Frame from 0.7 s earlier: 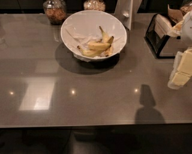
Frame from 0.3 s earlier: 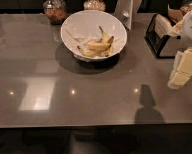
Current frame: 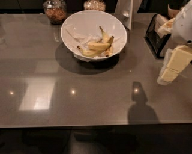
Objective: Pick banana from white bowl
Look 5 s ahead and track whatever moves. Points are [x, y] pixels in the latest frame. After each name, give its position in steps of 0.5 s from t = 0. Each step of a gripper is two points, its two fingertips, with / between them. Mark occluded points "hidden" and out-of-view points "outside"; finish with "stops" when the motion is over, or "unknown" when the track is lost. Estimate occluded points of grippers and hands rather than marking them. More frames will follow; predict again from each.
robot gripper with cream fingers: [163, 83]/[161, 81] [138, 74]/[136, 71] [113, 65]/[112, 61] [112, 64]/[111, 60] [105, 59]/[104, 55] [97, 52]/[97, 49] [95, 45]/[96, 41] [94, 50]/[96, 42] [95, 53]/[97, 43] [96, 53]/[98, 44] [97, 52]/[98, 45]

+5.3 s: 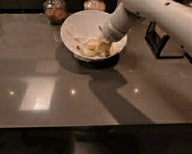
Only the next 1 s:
yellow banana: [99, 46] [99, 44] [98, 41]
robot gripper with cream fingers: [98, 52]/[98, 45] [97, 49]/[98, 43] [97, 46]/[98, 40]

